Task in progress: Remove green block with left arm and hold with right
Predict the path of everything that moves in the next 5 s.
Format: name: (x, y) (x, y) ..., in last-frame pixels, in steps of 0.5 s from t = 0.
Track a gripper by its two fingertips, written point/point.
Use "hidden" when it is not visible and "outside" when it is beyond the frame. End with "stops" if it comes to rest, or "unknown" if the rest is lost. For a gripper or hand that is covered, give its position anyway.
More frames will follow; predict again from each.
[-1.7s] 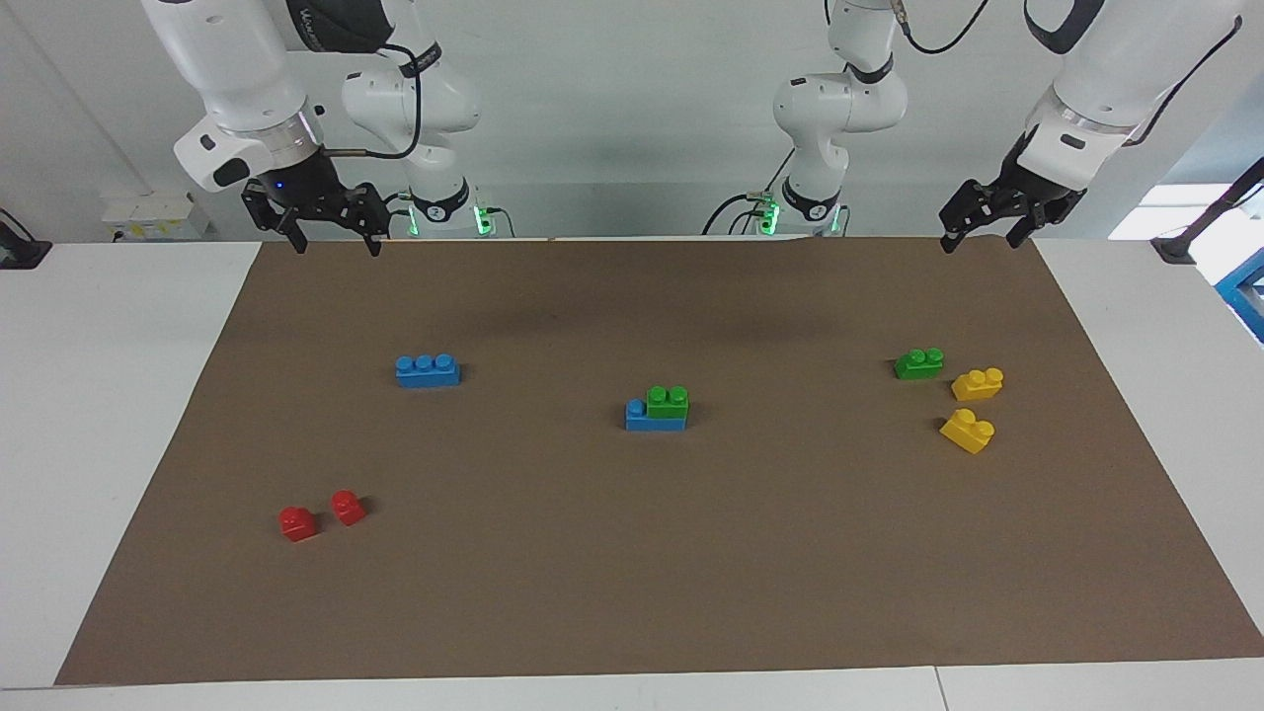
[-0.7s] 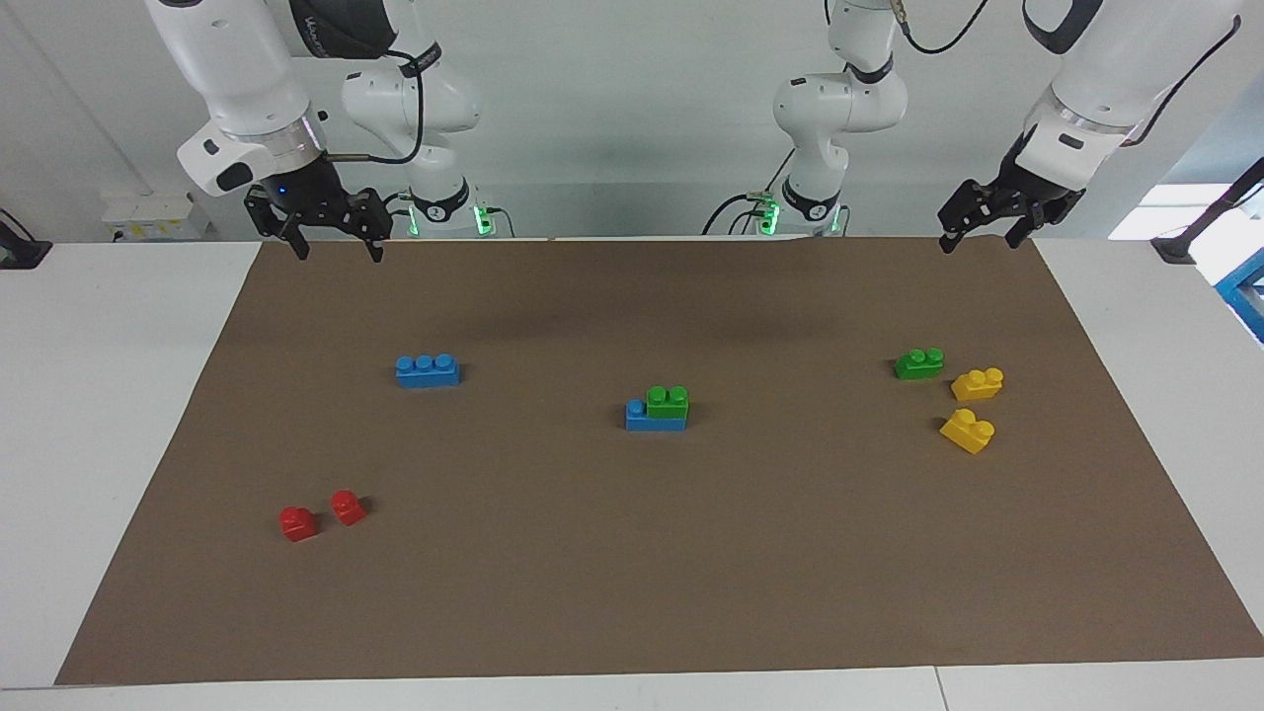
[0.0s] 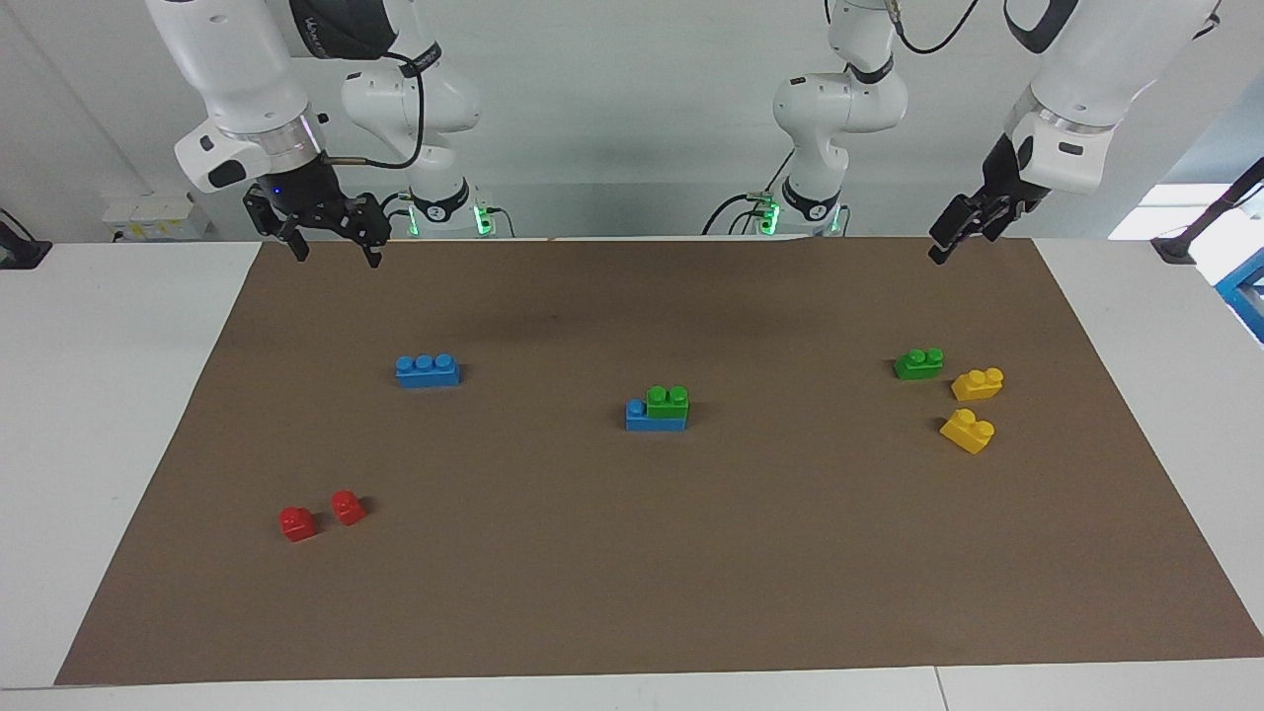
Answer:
robot's left gripper: (929, 266)/(969, 238) (873, 293)/(877, 249) (801, 308)/(788, 263) (740, 357)/(722, 311) (706, 387)/(690, 341) (687, 413)/(672, 367) (688, 424)/(672, 378) stops
robot's right gripper: (311, 257)/(374, 270) (413, 270)/(439, 298) (476, 301)/(488, 341) (526, 337)/(532, 381) (565, 357)/(567, 401) (583, 372)/(587, 416) (597, 379)/(601, 423) (621, 388)/(625, 430) (625, 398)/(628, 439) (636, 399)/(640, 439) (635, 408)/(637, 440)

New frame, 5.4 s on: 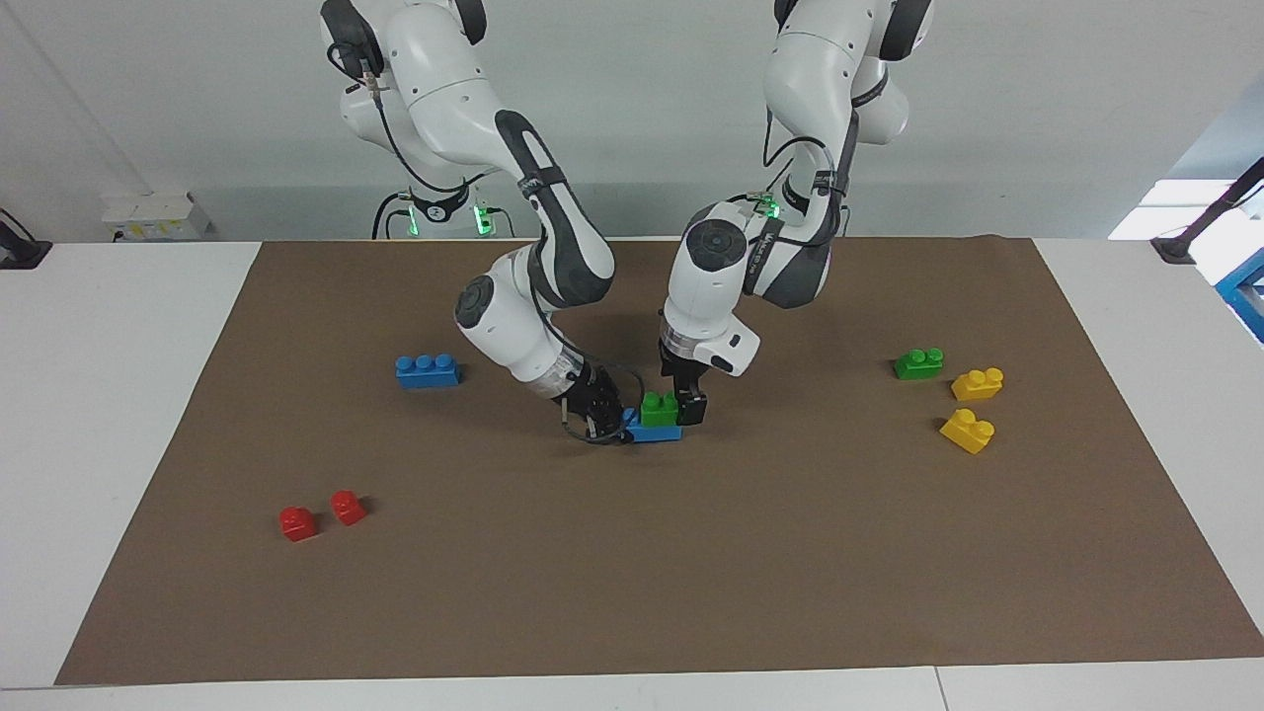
green block: (660, 409) (658, 413) (657, 415) (656, 415) (657, 415) (663, 409) (709, 390) (809, 376) (865, 383) (882, 393) (897, 406)
long blue block: (652, 425) (647, 429) (646, 431) (646, 431) (647, 431) (649, 430) (649, 430) (627, 438) (547, 449) (463, 454) (428, 452)
robot's left gripper: (683, 423)/(668, 378) (684, 424)/(667, 380) (682, 428)/(663, 385) (663, 427)/(646, 384) (664, 427)/(655, 404) (665, 424)/(659, 408) (713, 394)/(706, 377) (825, 391)/(823, 372) (868, 391)/(877, 376) (887, 406)/(895, 392) (900, 419)/(906, 404)
robot's right gripper: (628, 425)/(629, 441) (624, 429)/(624, 445) (623, 429)/(624, 446) (623, 429)/(624, 446) (624, 429)/(624, 446) (624, 429)/(625, 445) (623, 432)/(624, 448) (614, 437)/(614, 454) (522, 452)/(522, 471) (425, 455)/(423, 473) (408, 453)/(406, 471)

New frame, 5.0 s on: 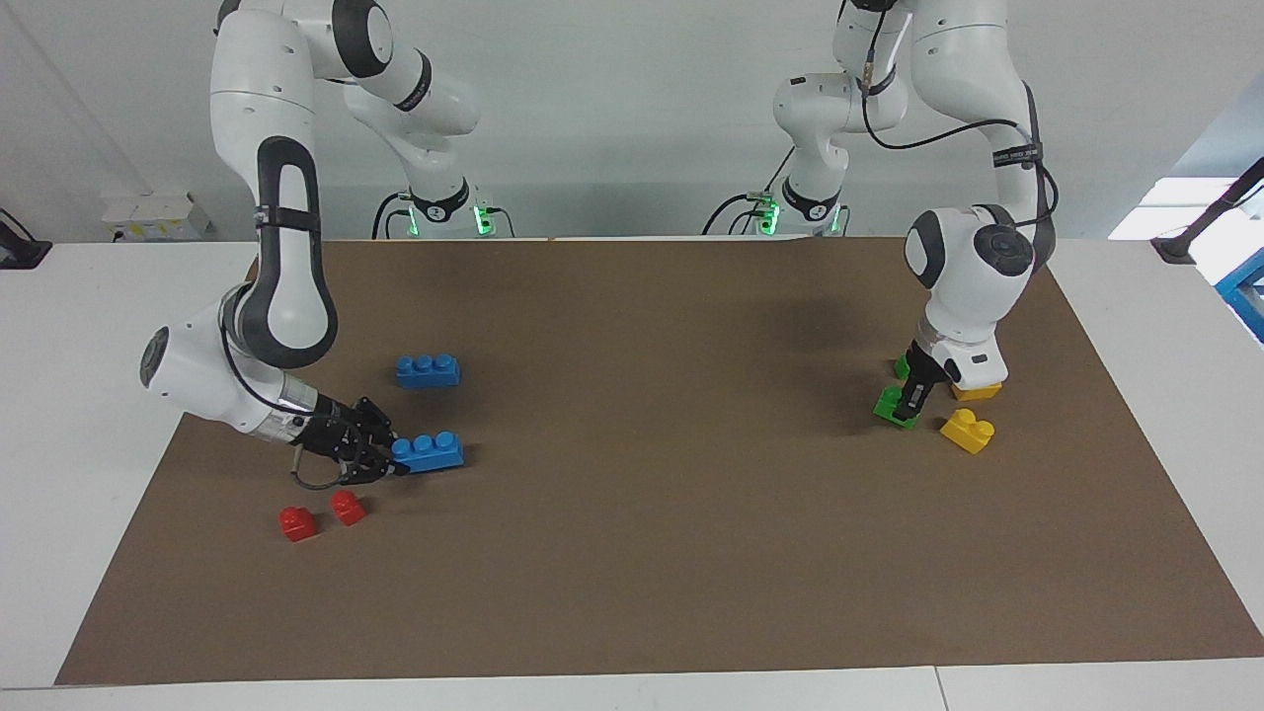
robot's left gripper: (902, 417)/(907, 403) (899, 425)/(903, 411) (895, 431)/(913, 395) (917, 419)/(937, 381) (939, 348)/(985, 324) (952, 274)/(1011, 264) (964, 258)/(1024, 249) stops
robot's right gripper: (409, 454)/(407, 472) (405, 451)/(404, 469) (406, 451)/(404, 469) (420, 450)/(418, 474) (407, 431)/(403, 479) (384, 398)/(384, 444) (319, 308)/(342, 341) (280, 233)/(335, 242) (254, 230)/(325, 234) (265, 250)/(334, 254) (261, 250)/(333, 256)

